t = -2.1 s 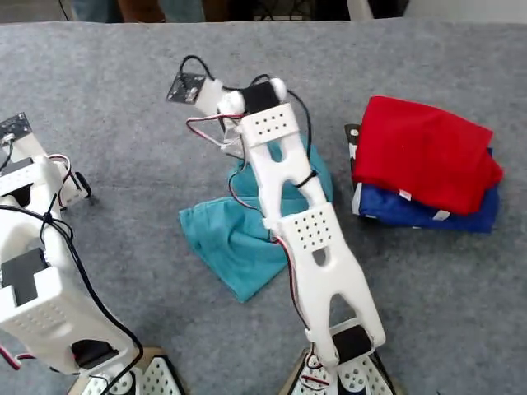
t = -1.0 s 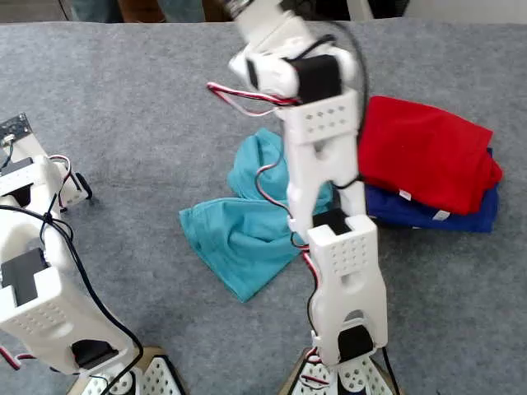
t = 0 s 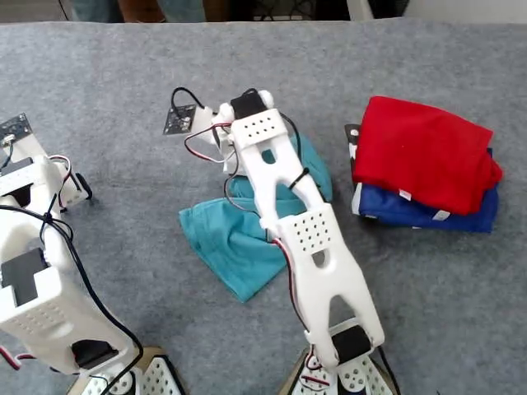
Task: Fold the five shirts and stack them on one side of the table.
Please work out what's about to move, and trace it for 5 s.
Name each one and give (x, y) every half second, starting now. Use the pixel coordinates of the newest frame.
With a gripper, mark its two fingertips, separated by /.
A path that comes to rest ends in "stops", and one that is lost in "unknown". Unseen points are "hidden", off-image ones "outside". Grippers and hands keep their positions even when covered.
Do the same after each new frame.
teal t-shirt: (260, 217) (260, 217) (241, 137) (254, 115) (252, 130) (122, 205) (105, 245) (157, 239) (175, 247) stops
left gripper: (91, 198)/(63, 213) (91, 198)/(63, 213) (102, 194)/(73, 205) (86, 175)/(57, 186) (65, 159)/(36, 171) outside outside (53, 162)/(22, 175) (126, 173)/(97, 183) (133, 192)/(106, 203) (135, 201)/(111, 212)
right gripper: (245, 174)/(265, 150) (255, 153)/(261, 146) (248, 48)/(256, 44) (245, 6)/(254, 1) (193, 28)/(204, 19) outside (228, 125)/(236, 121) (296, 164)/(303, 160) (326, 178)/(333, 174) (326, 178)/(333, 173) (326, 172)/(333, 168)

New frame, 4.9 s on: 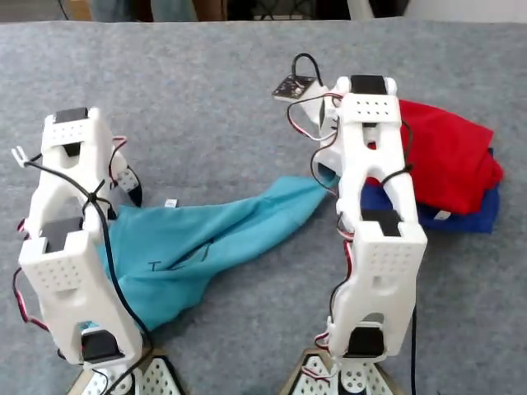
teal t-shirt: (178, 247) (179, 231) (179, 216) (165, 151) (165, 135) (206, 173) (179, 175) (152, 142) (141, 105) (137, 100) (170, 133)
left gripper: (138, 207)/(113, 219) (123, 179)/(106, 187) (107, 151)/(98, 154) (42, 101)/(38, 106) outside (2, 234)/(0, 242) (8, 194)/(2, 198) (6, 127)/(1, 130) (4, 90)/(0, 94) outside outside
right gripper: (326, 177)/(333, 173) (326, 153)/(333, 148) (326, 128)/(333, 124) outside outside outside (218, 3)/(229, 0) (236, 6)/(245, 2) (251, 7)/(259, 2) outside outside

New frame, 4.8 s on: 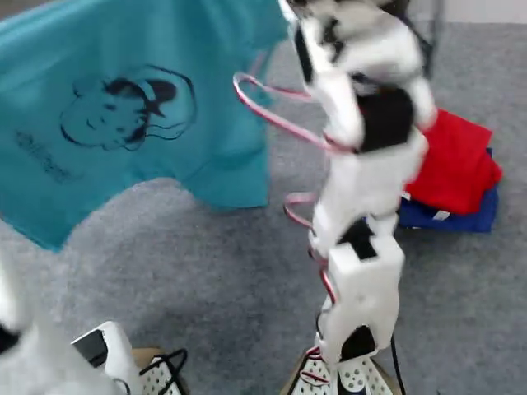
teal t-shirt: (133, 105) (224, 177) (209, 171) (194, 164) (179, 158) (205, 195) (204, 197) (196, 203) (191, 207) (187, 210) (186, 211)
left gripper: outside outside outside outside (40, 113)/(34, 115) (75, 203)/(69, 206) (85, 234)/(79, 237) (83, 242)/(77, 245) (86, 253)/(80, 257) (79, 245)/(67, 252) (74, 210)/(54, 223)
right gripper: outside outside outside outside (236, 12)/(243, 7) (267, 96)/(274, 92) (276, 111)/(282, 106) (282, 164)/(289, 160) (302, 212)/(309, 208) (298, 226)/(312, 217) (267, 222)/(290, 205)

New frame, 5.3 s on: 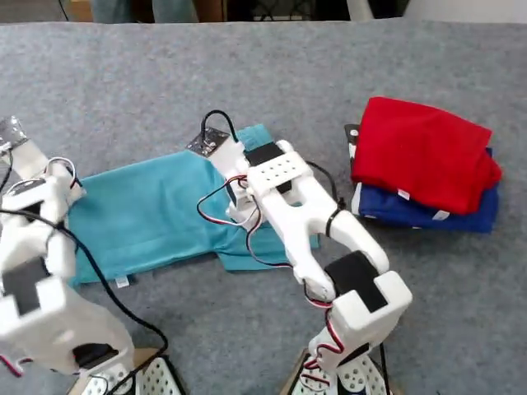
left gripper: (82, 189)/(63, 204) (68, 186)/(59, 193) (68, 186)/(59, 193) (66, 186)/(58, 193) (64, 186)/(56, 193) (58, 184)/(49, 192) (33, 173)/(20, 183) (42, 175)/(26, 186) (76, 184)/(63, 194) (72, 177)/(66, 185) (68, 181)/(62, 188)
right gripper: (254, 230)/(275, 214) (263, 272)/(283, 255) (257, 237)/(277, 221) (258, 204)/(278, 190) (259, 171)/(279, 159) (262, 142)/(282, 132) (270, 128)/(292, 119) (263, 132)/(284, 122) (251, 145)/(266, 137) (263, 146)/(272, 140) (263, 199)/(275, 188)

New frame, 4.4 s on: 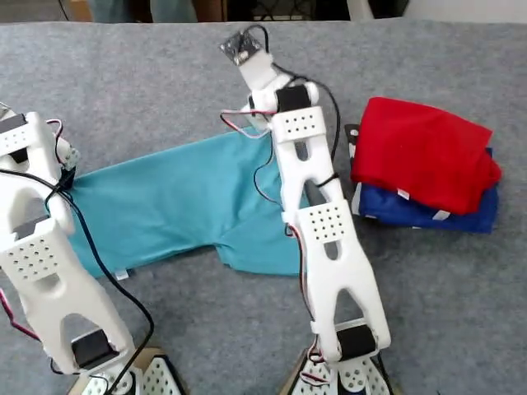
teal t-shirt: (191, 206) (190, 206) (190, 206) (189, 206) (186, 204) (179, 200) (173, 197) stops
left gripper: (73, 176)/(67, 184) (69, 180)/(63, 187) (65, 184)/(58, 190) (61, 187)/(55, 192) (59, 188)/(53, 193) (60, 187)/(53, 193) (60, 187)/(54, 193) (61, 187)/(54, 193) (61, 187)/(54, 193) (59, 183)/(43, 196) (67, 212)/(46, 226)
right gripper: (263, 135)/(271, 131) (263, 188)/(274, 179) (262, 241)/(278, 226) (263, 270)/(277, 256) (261, 252)/(268, 245) (251, 219)/(258, 212) (240, 187)/(248, 177) (239, 149)/(251, 135) (250, 120)/(270, 104) (240, 150)/(262, 140) (240, 152)/(262, 141)

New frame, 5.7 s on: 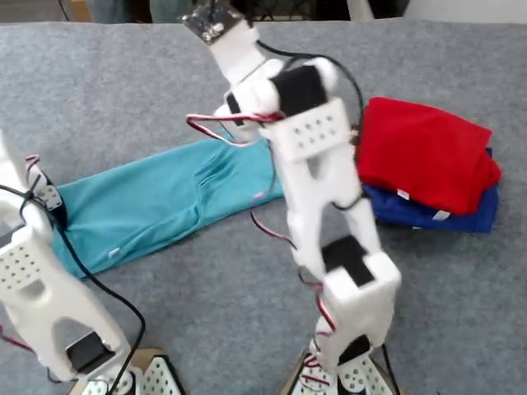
teal t-shirt: (168, 197) (132, 204) (150, 196) (170, 191) (191, 186) stops
left gripper: (65, 228)/(56, 234) (12, 214)/(5, 220) (76, 171)/(68, 178) (154, 163)/(147, 165) (233, 154)/(226, 153) (133, 74)/(109, 82) (25, 170)/(18, 181) (16, 197)/(2, 209) stops
right gripper: (240, 143)/(265, 132) (293, 151)/(319, 132) (362, 163)/(390, 145) (385, 173)/(415, 160) (408, 183)/(440, 176) (338, 178)/(366, 174) (206, 171)/(228, 159) (183, 186)/(201, 174) (212, 188)/(223, 182) (196, 168)/(216, 158) (209, 183)/(223, 176)

